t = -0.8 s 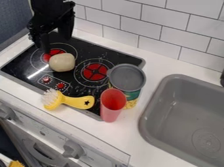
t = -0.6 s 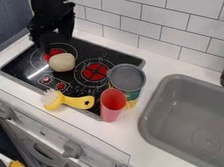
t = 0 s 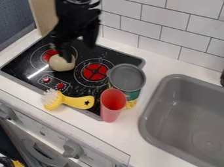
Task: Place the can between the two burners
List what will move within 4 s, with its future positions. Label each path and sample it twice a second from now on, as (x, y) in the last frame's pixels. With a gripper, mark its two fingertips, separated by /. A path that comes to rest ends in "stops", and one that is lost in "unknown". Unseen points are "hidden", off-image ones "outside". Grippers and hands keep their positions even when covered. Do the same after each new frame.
green and yellow can with gray lid: (126, 86) (126, 86) (126, 86) (125, 85) (116, 77) (102, 65) (89, 52) (79, 47) (77, 46)
black robot gripper: (69, 62)/(91, 48) (109, 81)/(135, 71) (138, 99)/(167, 91) (145, 110)/(174, 103) (129, 101)/(153, 94) (111, 86)/(132, 78) (93, 71)/(111, 63) (83, 65)/(102, 57) (82, 51)/(102, 41)

